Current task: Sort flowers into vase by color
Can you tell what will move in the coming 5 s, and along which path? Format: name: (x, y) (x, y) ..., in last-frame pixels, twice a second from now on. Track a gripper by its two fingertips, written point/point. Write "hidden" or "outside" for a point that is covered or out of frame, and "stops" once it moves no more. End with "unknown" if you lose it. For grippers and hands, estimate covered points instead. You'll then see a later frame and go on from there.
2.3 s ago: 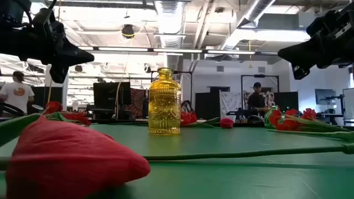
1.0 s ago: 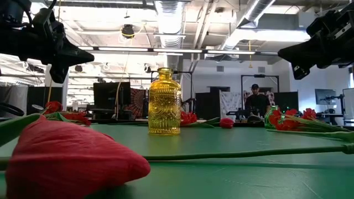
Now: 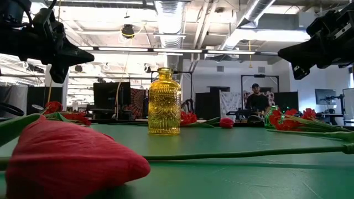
red flower sprig: (169, 119) (169, 119) (169, 119) (169, 119) (169, 119) (169, 119) (169, 119) (169, 119) (169, 114) (179, 69) (183, 18)
robot's left gripper: (93, 60)/(93, 60) (92, 48)/(92, 48) (101, 32)/(101, 32) (132, 45)/(132, 45) (141, 90)/(143, 89) (136, 115)/(134, 115) (133, 118)/(132, 119) (131, 125)/(131, 126) (129, 118)/(129, 118) (149, 76)/(149, 76) (171, 23)/(171, 23)
robot's right gripper: (281, 55)/(279, 57) (279, 55)/(278, 57) (275, 43)/(274, 45) (247, 32)/(247, 33) (235, 31)/(235, 32) (235, 33)/(235, 35) stops

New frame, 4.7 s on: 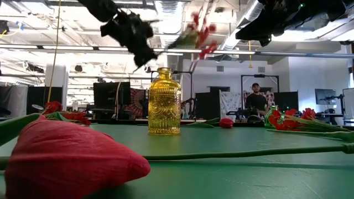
red flower sprig: (185, 41) (181, 2) hidden hidden (165, 1) (176, 3) (179, 7) (176, 18) (179, 21) (188, 30) (181, 39)
robot's left gripper: (157, 55)/(157, 54) (177, 8)/(177, 8) outside outside (165, 13)/(165, 12) (174, 27)/(174, 27) (174, 35)/(174, 35) (165, 50)/(165, 50) (169, 53)/(169, 53) (171, 59)/(170, 55) (159, 68)/(154, 60)
robot's right gripper: (236, 35)/(236, 37) (236, 35)/(236, 37) (236, 35)/(236, 36) (233, 30)/(233, 31) stops

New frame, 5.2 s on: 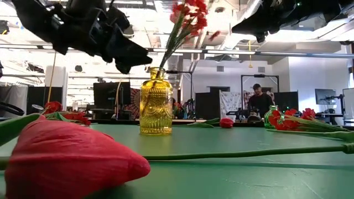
red flower sprig: (51, 117) (51, 117) (51, 117) (51, 117) (51, 117) (51, 117) (53, 117) (69, 107) (96, 77) (125, 40) (141, 15)
robot's left gripper: (150, 60)/(145, 54) (133, 62)/(133, 54) (90, 84)/(97, 80) (45, 90)/(53, 90) (29, 106)/(38, 107) (14, 124)/(25, 125) (19, 127)/(25, 128) (37, 120)/(37, 120) (87, 84)/(87, 84) (123, 46)/(123, 46) (151, 14)/(151, 14)

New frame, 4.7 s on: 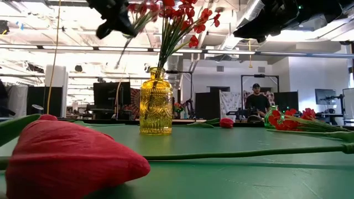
red flower sprig: (172, 46) (172, 46) (172, 46) (172, 46) (172, 44) (172, 42) (172, 40) (171, 40) (170, 40) (167, 41) (167, 40)
red flower sprig: (136, 27) (145, 7) (140, 4) (145, 8) (148, 12) (151, 17) (154, 21) (154, 25) (157, 31) (159, 38) (158, 40)
robot's left gripper: (137, 35)/(137, 35) (150, 5)/(150, 5) (144, 5)/(144, 5) (149, 10)/(149, 10) (151, 12)/(151, 12) (158, 17)/(158, 17) (158, 23)/(158, 23) (155, 33)/(155, 32) (158, 38)/(158, 38) (159, 49)/(159, 49) (159, 54)/(157, 47)

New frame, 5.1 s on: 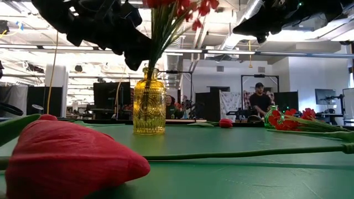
red flower sprig: (310, 123) (310, 123) (310, 123) (310, 123) (310, 123) (310, 123) (310, 123) (310, 124) (309, 121) (303, 108) (277, 77)
robot's left gripper: (159, 56)/(155, 48) (158, 54)/(153, 43) (140, 54)/(132, 45) (134, 36)/(125, 29) (128, 6)/outside outside outside outside outside stops
robot's right gripper: (234, 30)/(234, 32) (234, 30)/(234, 32) (234, 31)/(234, 32) (235, 31)/(234, 32) (235, 32)/(235, 34) (280, 82)/(283, 83) (308, 107)/(327, 109) (330, 133)/(349, 133) (331, 138)/(342, 138) (325, 120)/(328, 120) (284, 83)/(286, 83)

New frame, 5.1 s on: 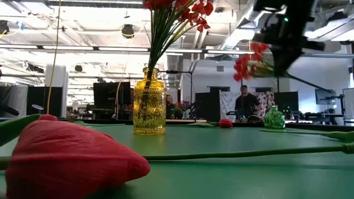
red flower sprig: (271, 70) (245, 44) (227, 19) (201, 3) (181, 2) (176, 2) (176, 2) (175, 2) (175, 2) (173, 2) (171, 2)
robot's left gripper: outside outside outside outside (154, 15)/(155, 7) (167, 18)/(168, 10) (175, 17)/(175, 8) (176, 20)/(176, 11) (176, 16)/(176, 13) (176, 16)/(176, 15) (164, 7)/(164, 7)
robot's right gripper: (276, 76)/(278, 76) (248, 50)/(250, 51) (225, 26)/(226, 27) (206, 14)/(207, 15) (186, 12)/(187, 14) (176, 6)/(177, 7) (175, 5)/(176, 6) (175, 4)/(175, 6) (174, 5)/(175, 8) (173, 4)/(175, 8) (182, 2)/(186, 13)

